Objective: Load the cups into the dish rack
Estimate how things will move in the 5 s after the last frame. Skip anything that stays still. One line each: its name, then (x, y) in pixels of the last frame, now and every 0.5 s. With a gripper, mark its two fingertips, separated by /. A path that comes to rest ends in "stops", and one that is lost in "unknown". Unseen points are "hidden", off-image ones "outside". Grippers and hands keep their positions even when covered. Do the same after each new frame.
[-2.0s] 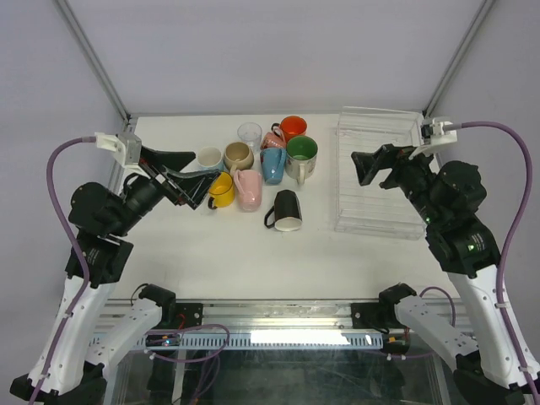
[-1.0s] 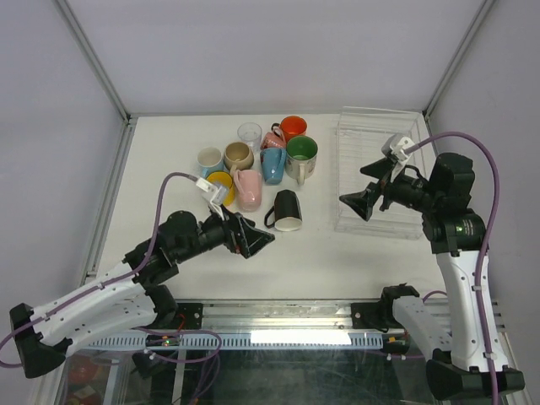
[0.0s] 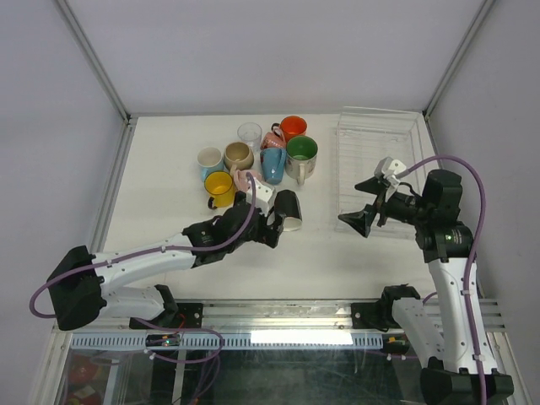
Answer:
black mug: (287, 211) (287, 211) (287, 211) (287, 214) (285, 225) (266, 216) (274, 193) (282, 170) (301, 164) (311, 163) (314, 166)
robot's left gripper: (256, 214)/(282, 228) (259, 211)/(280, 229) (266, 208)/(286, 221) (275, 209)/(281, 212) (273, 221)/(274, 222) (254, 217)/(255, 217) (262, 188)/(262, 189) (278, 166)/(278, 166) (296, 161)/(296, 161) (307, 160)/(307, 160) (306, 164)/(302, 163)
robot's right gripper: (339, 215)/(354, 187) (339, 213)/(355, 185) (339, 213)/(355, 186) (339, 213)/(355, 186) (338, 215)/(353, 187) (332, 235)/(337, 203) (331, 231)/(334, 201) (318, 210)/(317, 183) (313, 200)/(311, 175) (312, 188)/(309, 179) (312, 188)/(312, 186)

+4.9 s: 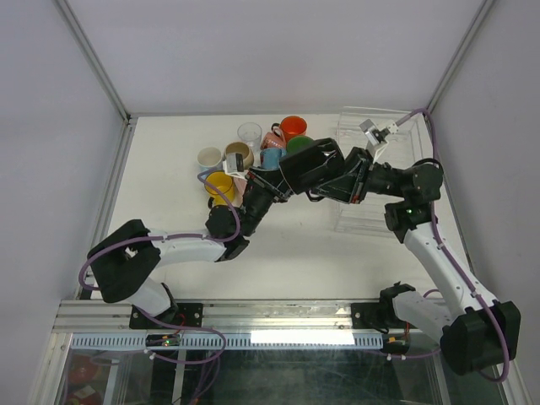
black mug: (312, 166) (328, 167) (351, 155) (377, 142) (396, 139) (402, 135) stops
robot's left gripper: (307, 162)/(305, 161) (285, 199)/(285, 198) (261, 175)/(278, 183) (232, 186)/(258, 203) (220, 190)/(246, 206) (218, 190)/(245, 206) (217, 190)/(245, 205) (216, 190)/(244, 204) (215, 189)/(243, 204) (222, 191)/(249, 202) (229, 187)/(254, 188)
robot's right gripper: (312, 187)/(311, 185) (326, 187)/(326, 184) (349, 174)/(350, 172) (377, 159)/(380, 158) (397, 155)/(400, 155) (405, 149)/(408, 149) (402, 147)/(405, 147) (400, 143)/(414, 143) (400, 133)/(420, 131) (369, 164)/(383, 154) (357, 191)/(370, 175)

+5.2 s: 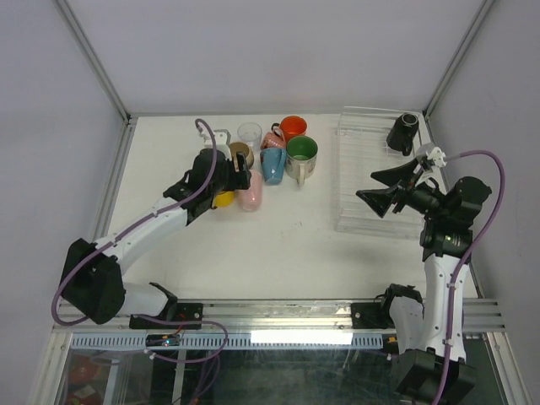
tall pink mug: (249, 190) (249, 190) (251, 190) (255, 195) (269, 216) (277, 235) (282, 235) (286, 239) (290, 240) (297, 232) (308, 201)
robot's left gripper: (228, 174)/(249, 173) (234, 174)/(246, 174) (240, 178)/(247, 178) (246, 182)/(248, 182) (261, 201)/(263, 203) (274, 230)/(276, 233) (278, 223)/(280, 226) (283, 227)/(285, 230) (288, 226)/(290, 229) (280, 215)/(293, 232) (270, 226)/(263, 231)
robot's right gripper: (358, 191)/(371, 174) (357, 191)/(370, 174) (356, 191)/(369, 175) (356, 192)/(368, 175) (351, 196)/(361, 178) (322, 225)/(321, 206) (303, 241)/(301, 226) (296, 249)/(294, 234) (293, 248)/(293, 246) (299, 245)/(298, 243) (309, 213)/(309, 211)

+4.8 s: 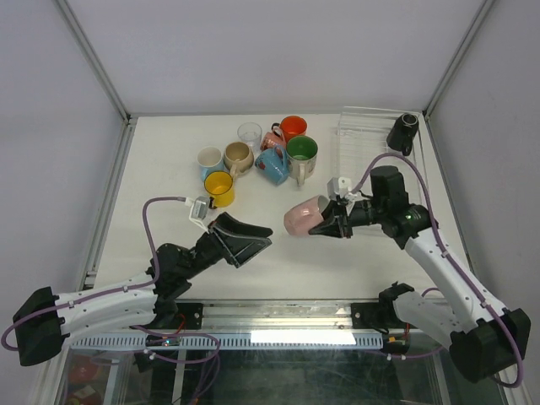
tall pink mug: (306, 216) (310, 170) (320, 169) (334, 164) (339, 180) (337, 194) (330, 203) (316, 202) (302, 201) (301, 190) (323, 157)
robot's left gripper: (272, 229)/(270, 238) (288, 207)/(276, 199) (308, 207)/(297, 191) (314, 207)/(300, 195) (319, 220)/(307, 208) (331, 223)/(324, 216) (334, 226)/(332, 225) (330, 230)/(330, 230) (302, 224)/(301, 224) (301, 208)/(302, 208) (319, 176)/(321, 177)
robot's right gripper: (308, 230)/(308, 228) (310, 187)/(310, 184) (319, 183)/(319, 180) (330, 183)/(330, 179) (335, 194)/(335, 191) (332, 205)/(332, 203) (331, 214)/(331, 213) (330, 218)/(331, 215) (335, 236)/(335, 227) (343, 199)/(358, 172) (365, 168)/(390, 161)

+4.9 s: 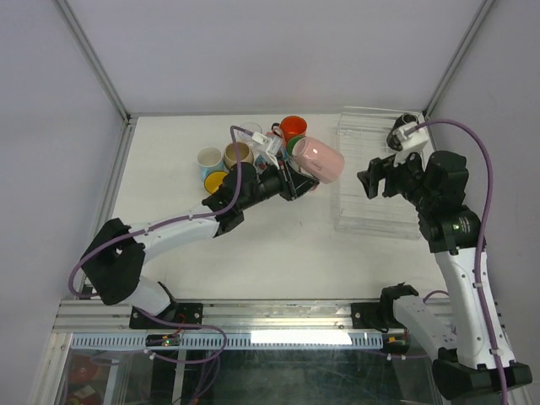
tall pink mug: (318, 159) (354, 141) (374, 149) (371, 153) (369, 156) (370, 155) (372, 153) stops
robot's left gripper: (316, 179)/(318, 180) (347, 159)/(350, 160) (369, 162)/(372, 164) (362, 169)/(365, 170) (360, 172)/(363, 173) (360, 170)/(365, 172) (359, 175)/(369, 179) (335, 150)/(361, 167) (250, 132)/(277, 144) (227, 162)/(256, 176) (224, 161)/(254, 175)
robot's right gripper: (359, 173)/(383, 162) (402, 168)/(419, 171) (399, 171)/(418, 171) (400, 171)/(419, 171) (400, 172)/(419, 172) (400, 171)/(419, 172) (397, 173)/(416, 172) (388, 177)/(406, 172) (371, 161)/(388, 154) (357, 159)/(380, 159) (363, 157)/(383, 163)

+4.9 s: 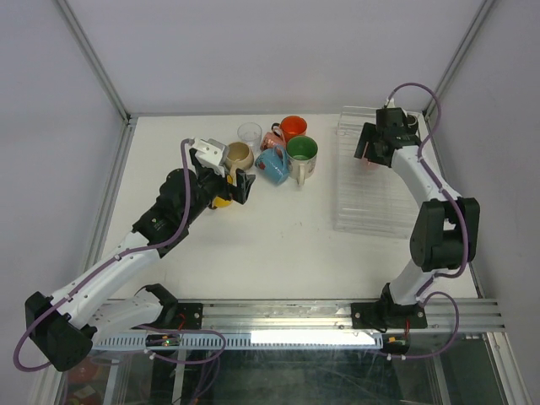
tall pink mug: (374, 150) (374, 150) (376, 146) (377, 137) (378, 129) stops
robot's right gripper: (361, 155)/(383, 160) (365, 161)/(377, 164) (372, 157)/(375, 158) (376, 147)/(380, 148) (375, 139)/(384, 140) (373, 135)/(392, 137) (359, 136)/(377, 131) (344, 155)/(355, 142) (328, 148)/(337, 136) (308, 141)/(323, 133) (308, 145)/(323, 141)

